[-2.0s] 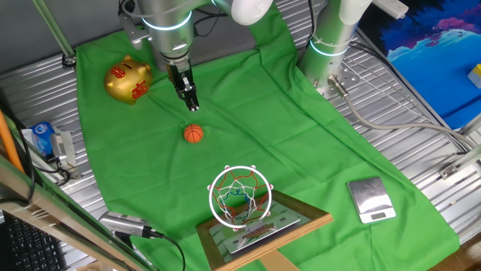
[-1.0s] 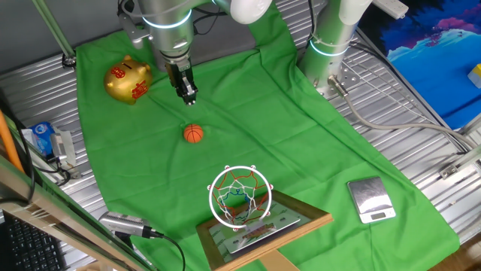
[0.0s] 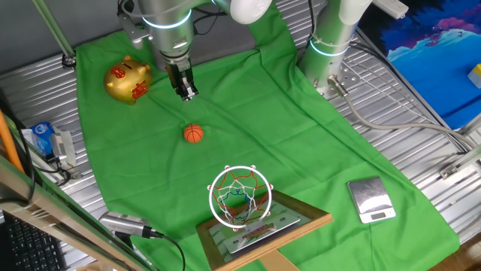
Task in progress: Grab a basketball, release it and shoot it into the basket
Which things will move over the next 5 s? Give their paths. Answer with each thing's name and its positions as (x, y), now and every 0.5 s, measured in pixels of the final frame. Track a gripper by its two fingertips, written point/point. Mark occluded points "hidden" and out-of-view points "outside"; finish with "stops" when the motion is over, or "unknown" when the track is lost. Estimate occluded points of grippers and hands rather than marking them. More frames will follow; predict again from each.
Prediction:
gripper: (186, 100)/(186, 100) (186, 100)/(186, 100) (186, 100)/(186, 100) (186, 100)/(186, 100) (186, 100)/(186, 100) (186, 100)/(186, 100) (188, 99)/(188, 99) (187, 101)/(187, 101) (184, 103)/(184, 103) (174, 112)/(174, 112) (180, 120)/(176, 120)

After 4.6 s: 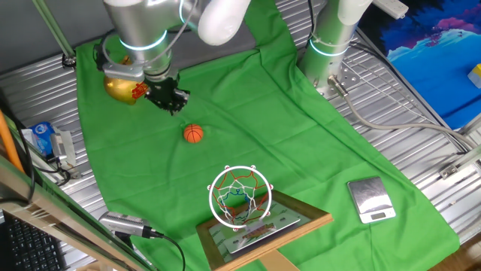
gripper: (174, 114)/(174, 114) (180, 122)/(174, 121) (185, 124)/(173, 123) (197, 124)/(167, 122) (200, 124)/(169, 120) (197, 124)/(172, 121) (198, 123)/(172, 122) (202, 125)/(171, 125) (203, 127)/(173, 127) (204, 130)/(174, 129) (201, 132)/(178, 132)

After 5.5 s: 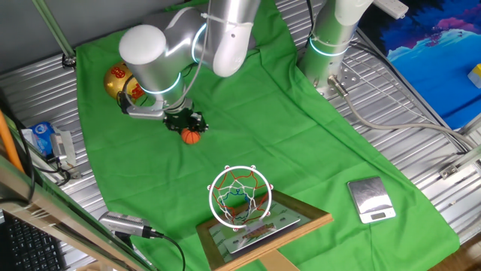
small orange basketball: (191, 135) (189, 135) (189, 134) (187, 128) (186, 124) (187, 121) stops
gripper: (201, 133)/(179, 132) (197, 133)/(183, 132) (196, 132)/(182, 131) (195, 126)/(180, 125) (195, 122)/(180, 121) (195, 119)/(180, 118) stops

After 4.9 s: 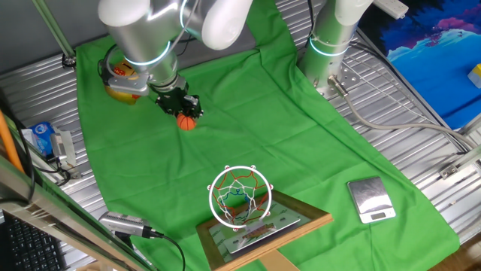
small orange basketball: (186, 120) (186, 117) (187, 111) (187, 115) (189, 117) (189, 116) (189, 116) (189, 116) (192, 117) (193, 120) (192, 123)
gripper: (194, 119)/(179, 117) (195, 117)/(180, 115) (195, 109)/(179, 106) (196, 114)/(180, 110) (198, 114)/(181, 111) (198, 114)/(181, 111) (197, 114)/(181, 111) (198, 114)/(181, 110) (201, 115)/(184, 111) (203, 117)/(186, 112) (201, 121)/(184, 116)

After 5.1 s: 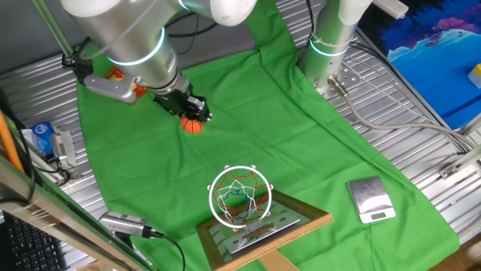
small orange basketball: (192, 123) (193, 122) (193, 122) (193, 123) (194, 123) (196, 127) (199, 132) (204, 140) (216, 162) (227, 180) (230, 186)
gripper: (202, 121)/(184, 116) (203, 120)/(185, 115) (202, 120)/(186, 115) (203, 120)/(186, 116) (203, 119)/(186, 117) (203, 119)/(186, 117) (204, 119)/(187, 118) (214, 139)/(197, 136) (229, 165)/(211, 159) (239, 180)/(222, 171) (241, 185)/(224, 176)

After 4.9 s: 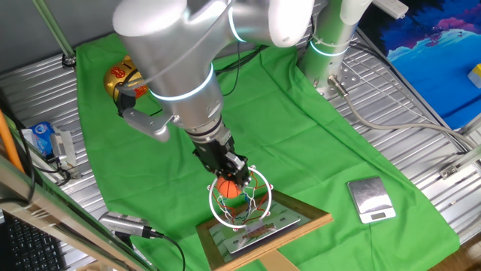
small orange basketball: (229, 186) (231, 188) (216, 175) hidden hidden hidden hidden hidden hidden hidden hidden
gripper: (240, 185)/(223, 177) (242, 184)/(223, 176) (247, 185)/(217, 173) (248, 185)/(215, 172) (245, 180)/(215, 169) (244, 163)/(212, 159) (244, 161)/(212, 158) (244, 161)/(212, 158) (245, 161)/(212, 158) (244, 162)/(212, 158) (240, 162)/(217, 159)

